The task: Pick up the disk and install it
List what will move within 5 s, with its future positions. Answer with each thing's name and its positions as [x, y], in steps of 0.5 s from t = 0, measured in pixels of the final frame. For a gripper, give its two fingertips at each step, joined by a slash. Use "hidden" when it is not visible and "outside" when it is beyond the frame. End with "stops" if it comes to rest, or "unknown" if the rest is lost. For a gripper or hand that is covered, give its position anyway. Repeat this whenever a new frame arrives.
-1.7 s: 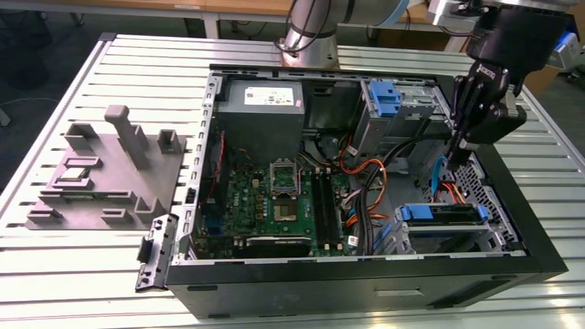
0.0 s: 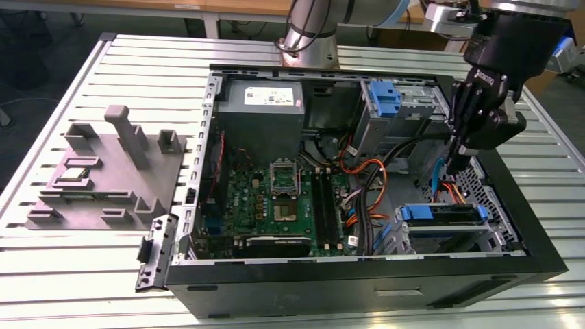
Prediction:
gripper: [454, 165]/[456, 168] [450, 166]/[452, 169] [445, 161]/[447, 164] [448, 164]/[449, 167] [448, 166]/[449, 169] [447, 169]/[448, 172] [449, 174]/[450, 178] [452, 180]/[454, 183] stops

